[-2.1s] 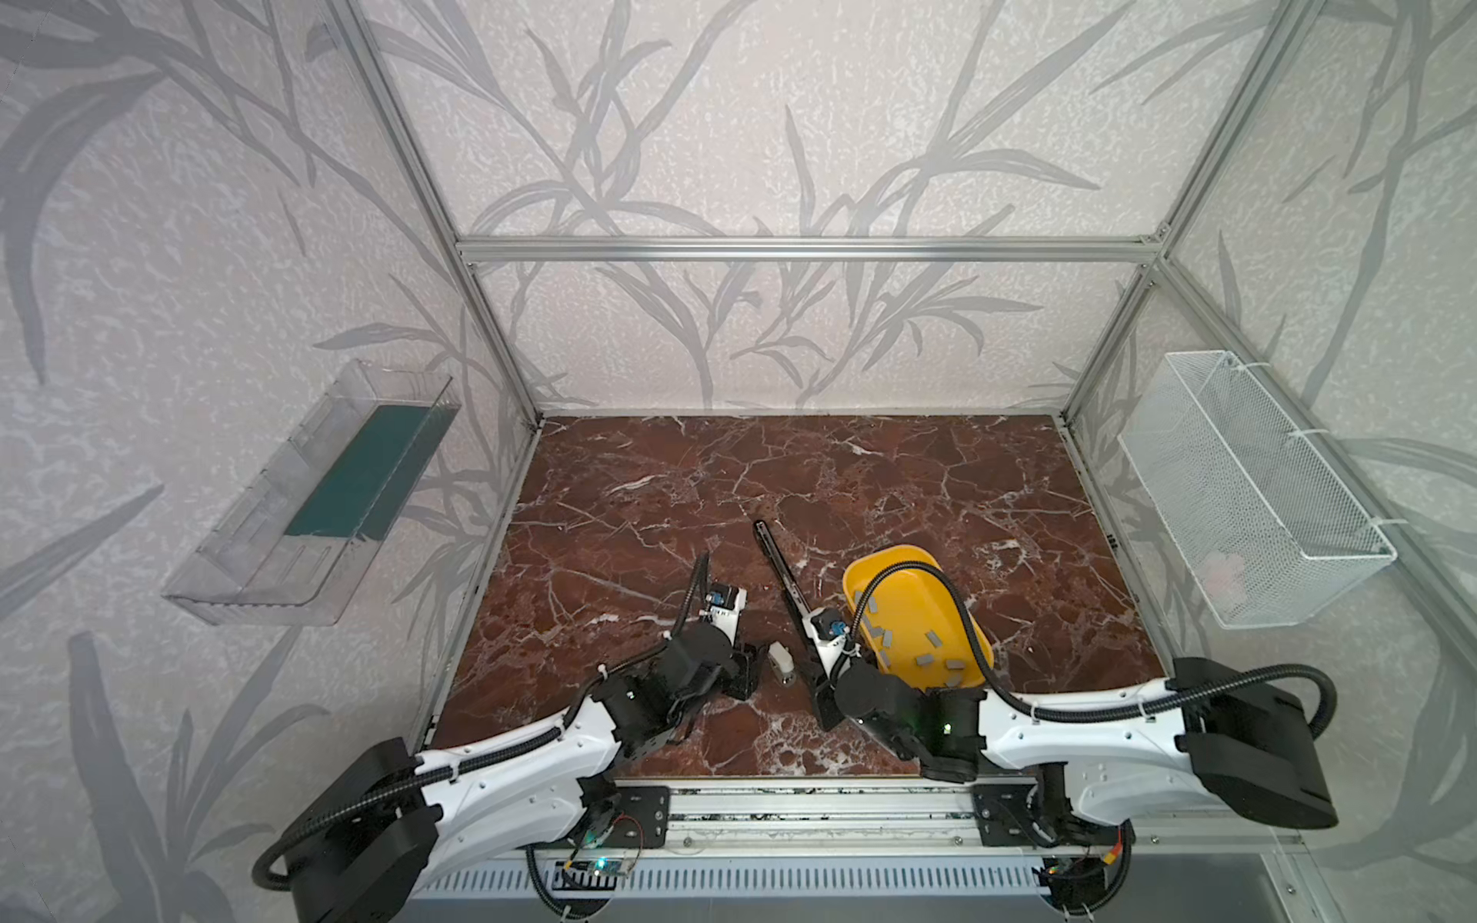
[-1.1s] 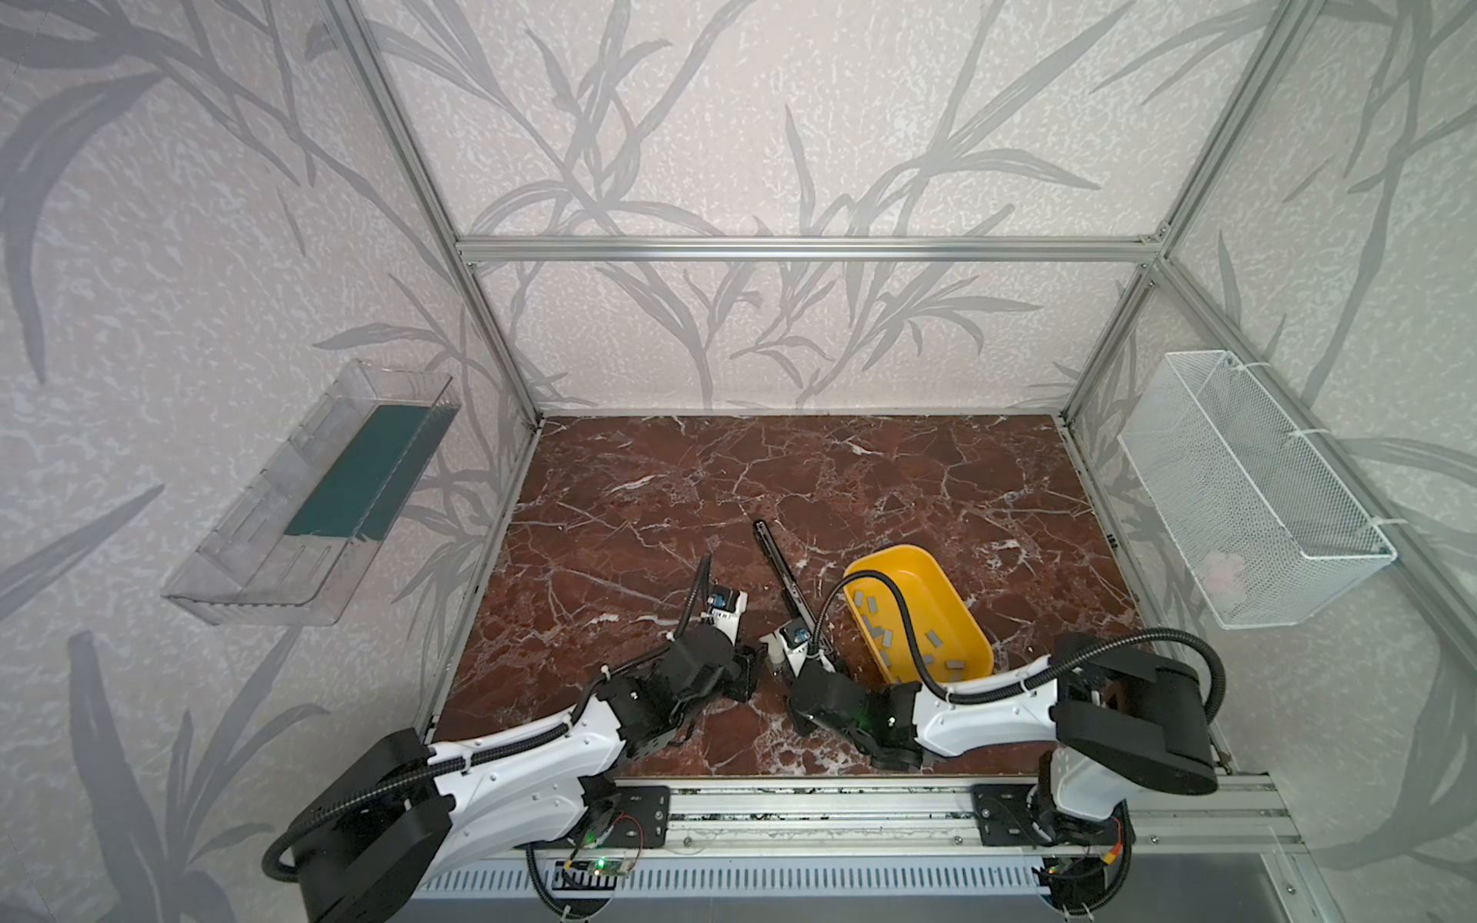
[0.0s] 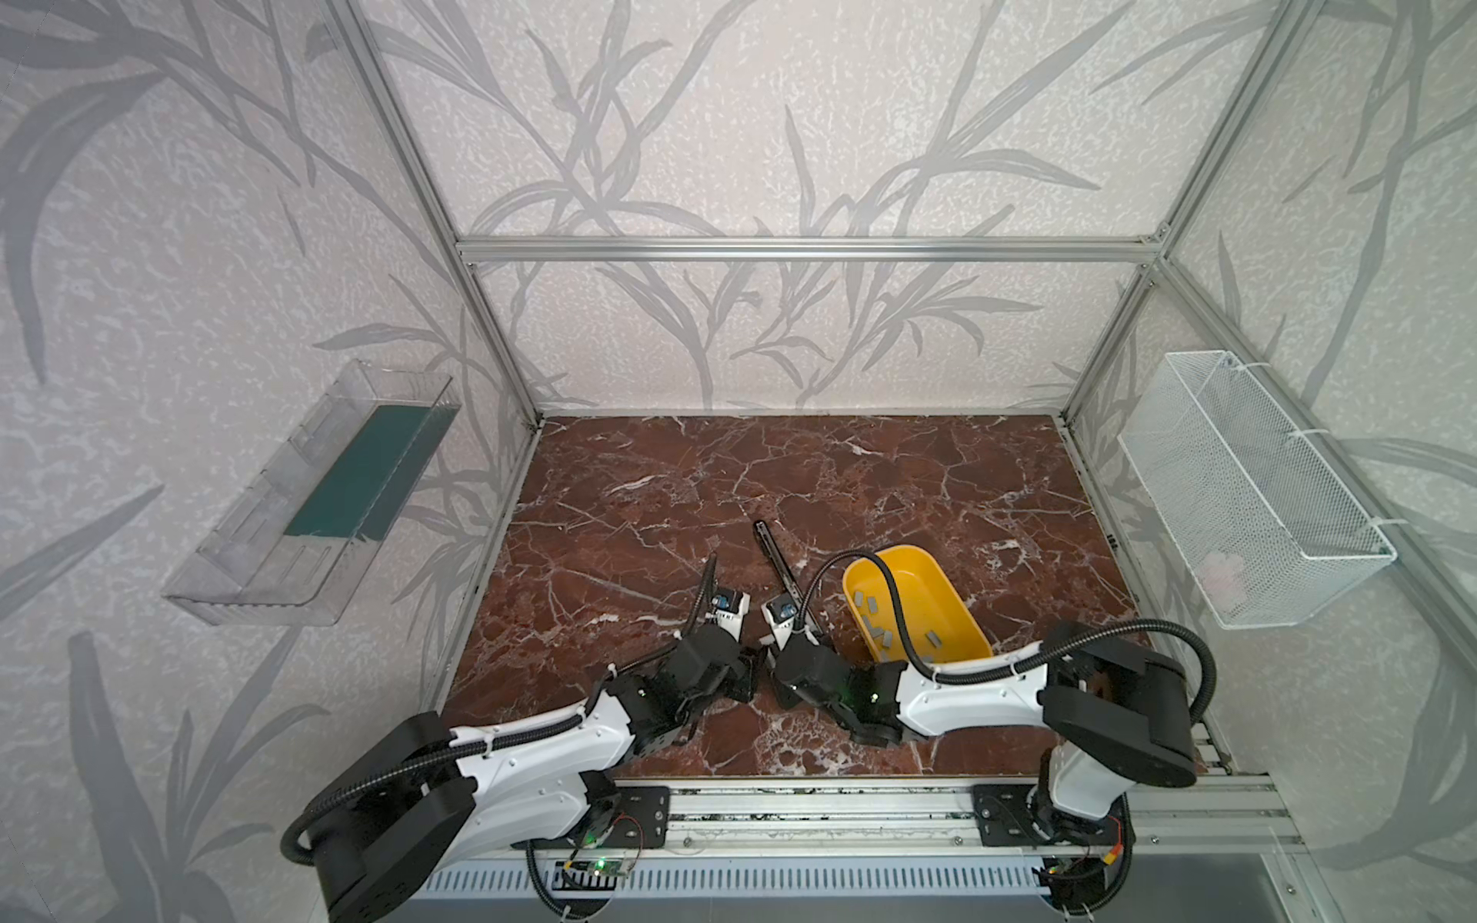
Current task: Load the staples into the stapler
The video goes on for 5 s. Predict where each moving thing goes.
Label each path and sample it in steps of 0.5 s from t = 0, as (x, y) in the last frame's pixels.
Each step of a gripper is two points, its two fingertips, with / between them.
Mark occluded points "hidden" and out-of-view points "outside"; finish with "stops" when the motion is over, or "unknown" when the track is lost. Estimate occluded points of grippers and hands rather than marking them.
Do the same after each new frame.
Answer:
small beige box piece: (771, 655) (770, 655) (768, 655) (768, 654) (765, 651) (747, 651) (734, 656) stops
robot's left gripper: (742, 641)/(766, 648) (743, 638)/(767, 645) (744, 640)/(768, 647) (741, 636)/(766, 643) (697, 619)/(727, 621) (678, 625)/(712, 625) (672, 623)/(707, 621) (677, 618)/(712, 617) (705, 609)/(739, 610) (715, 603)/(747, 604) (720, 599)/(751, 597)
robot's right gripper: (771, 647)/(774, 645) (768, 650)/(771, 648) (767, 647)/(770, 646) (769, 648)/(779, 644) (756, 670)/(785, 652) (744, 669)/(762, 660) (724, 674)/(743, 664) (776, 673)/(807, 656) (819, 673)/(859, 653) (797, 657)/(825, 642) (795, 646)/(805, 641)

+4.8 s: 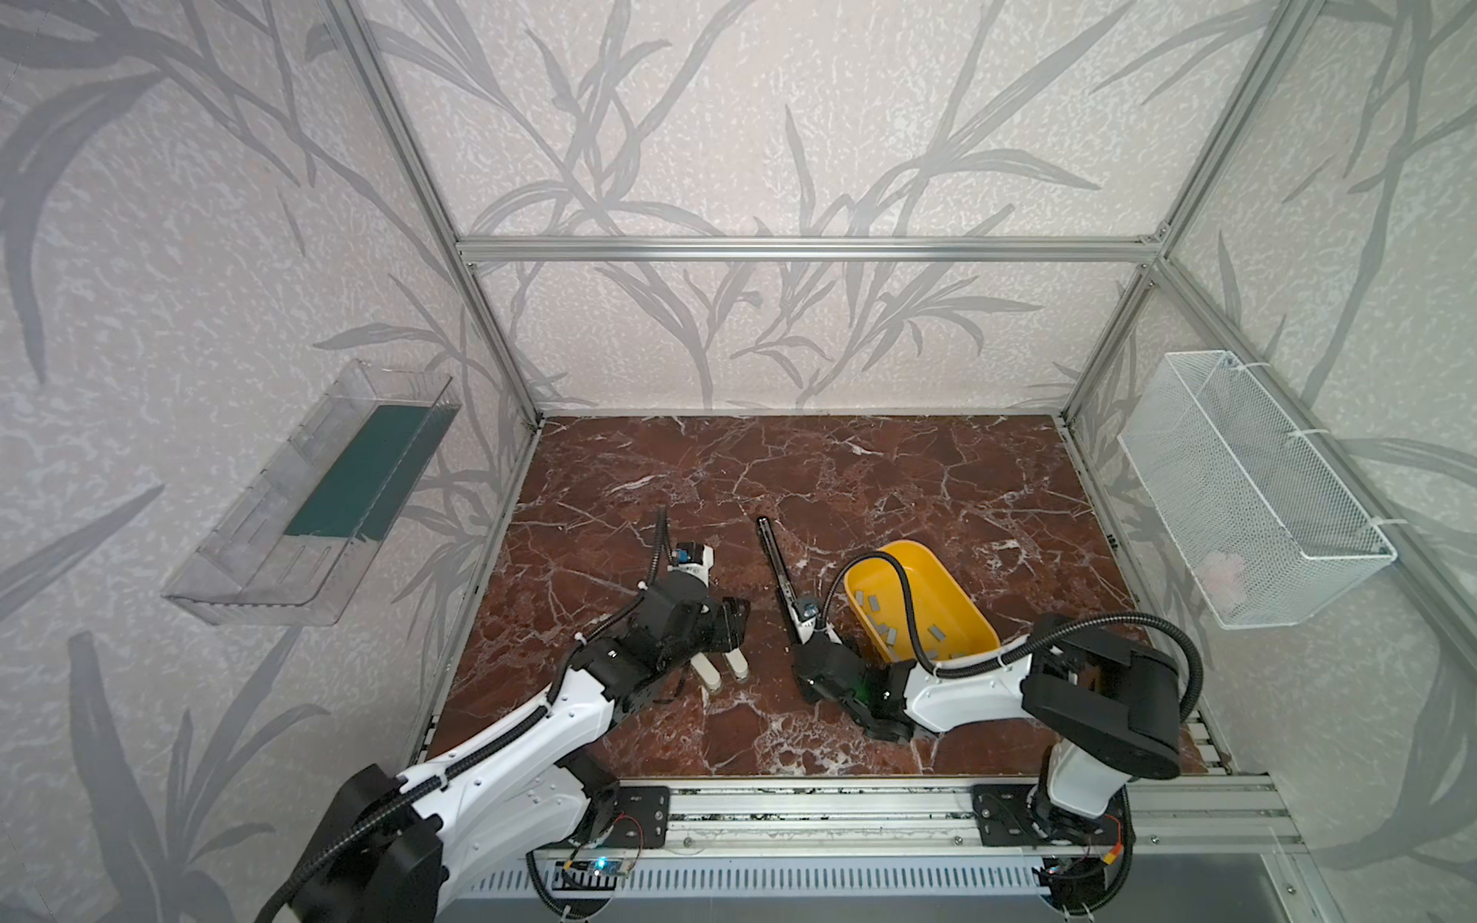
robot's left gripper: (716, 604)/(748, 604) (724, 597)/(753, 594) (724, 596)/(751, 590) (726, 590)/(753, 584) (730, 590)/(756, 584) (731, 590)/(757, 584) (733, 592)/(759, 585) (732, 598)/(759, 587) (747, 563)/(768, 551) (742, 546)/(762, 537) (758, 546)/(775, 546)

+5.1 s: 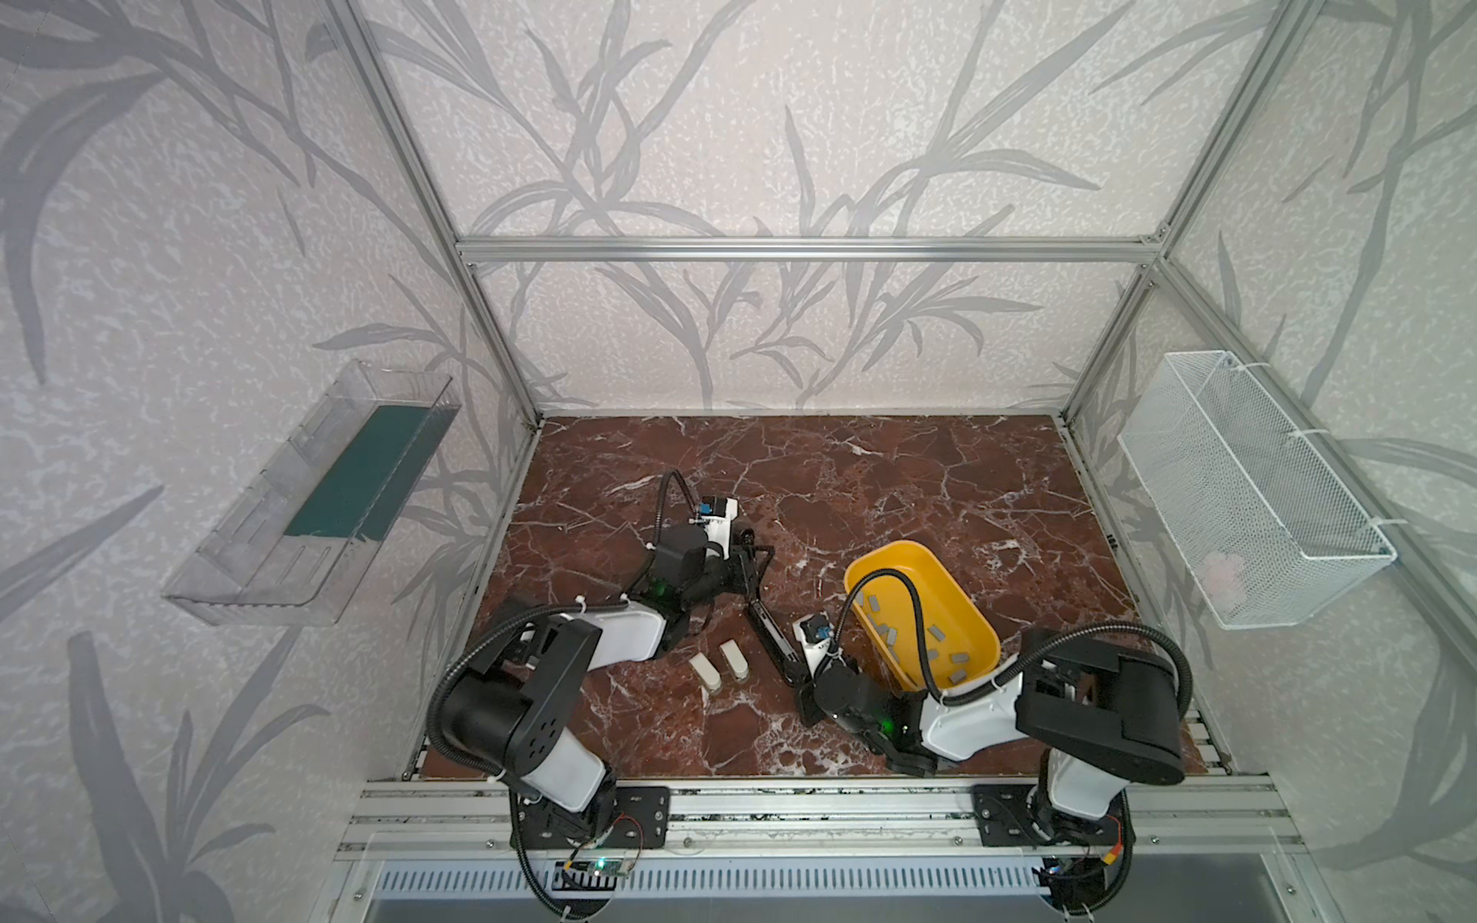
black stapler: (766, 614) (771, 627) stops
robot's left gripper: (758, 549)/(776, 551) (765, 570)/(787, 582) (769, 588)/(797, 612) (770, 602)/(803, 639) (769, 600)/(807, 648) (718, 575)/(764, 603) (719, 588)/(762, 605) (742, 594)/(781, 611) (751, 603)/(787, 618) (751, 601)/(788, 616) (702, 528)/(763, 535)
robot's right gripper: (785, 664)/(793, 660) (784, 672)/(792, 667) (783, 672)/(791, 667) (784, 667)/(791, 663) (787, 662)/(794, 658) (782, 667)/(805, 652) (789, 648)/(803, 639) (786, 645)/(794, 641) (786, 645)/(792, 642) (781, 645)/(788, 642) (782, 595)/(840, 576)

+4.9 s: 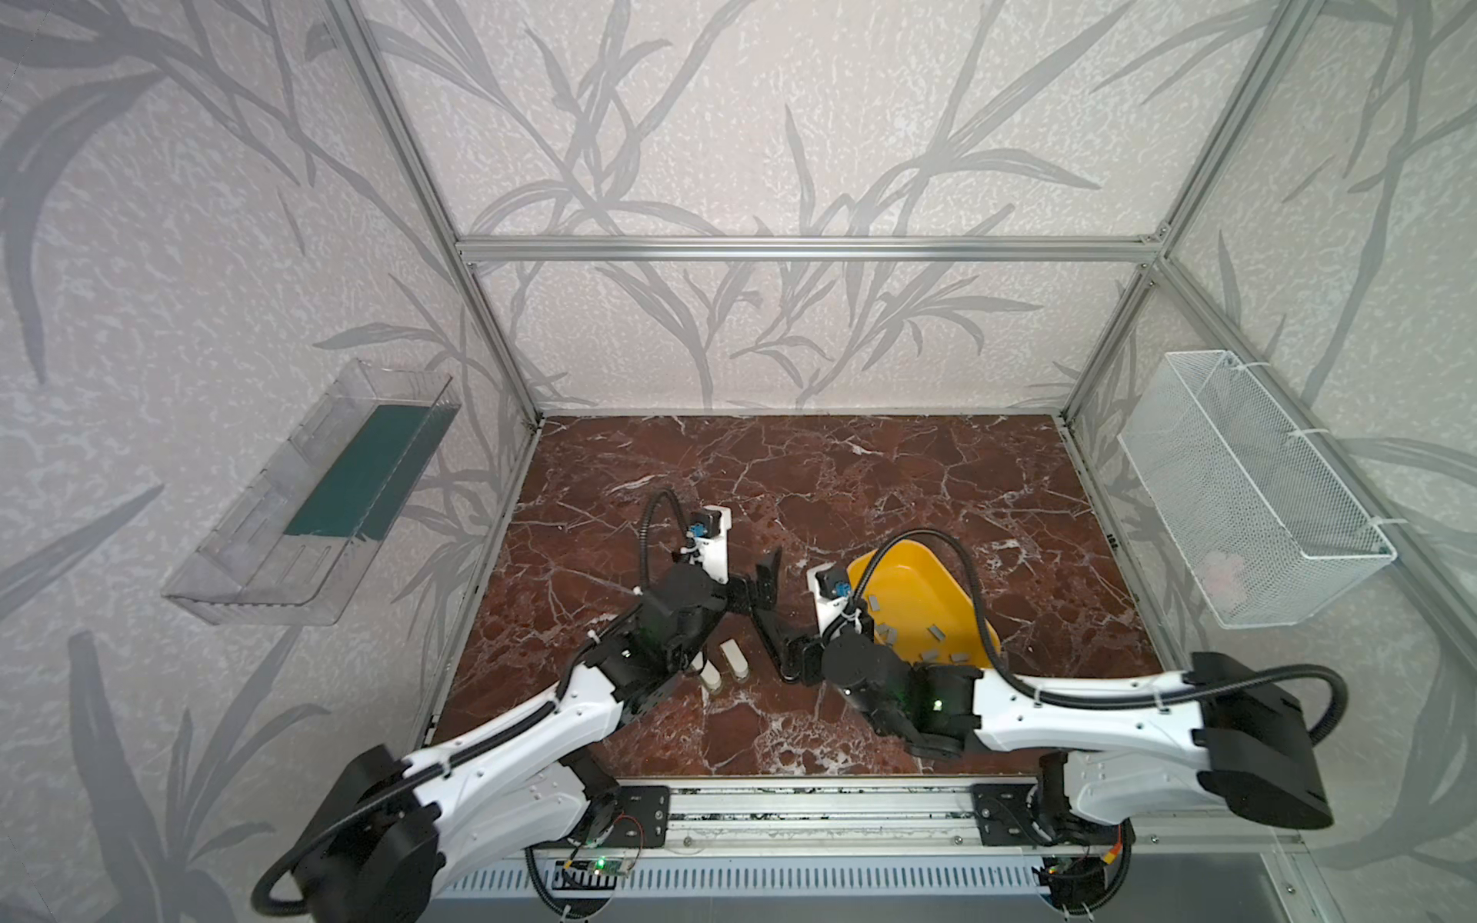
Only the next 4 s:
robot's left gripper: (719, 536)/(777, 548) (596, 541)/(662, 526) (555, 573)/(617, 553) (558, 547)/(617, 530) (564, 566)/(622, 551) (566, 540)/(624, 525) stops
robot's right gripper: (775, 614)/(823, 595) (980, 511)/(1046, 531) (1016, 558)/(1075, 578) (996, 532)/(1055, 547) (965, 535)/(1024, 538) (955, 538)/(1012, 536) stops

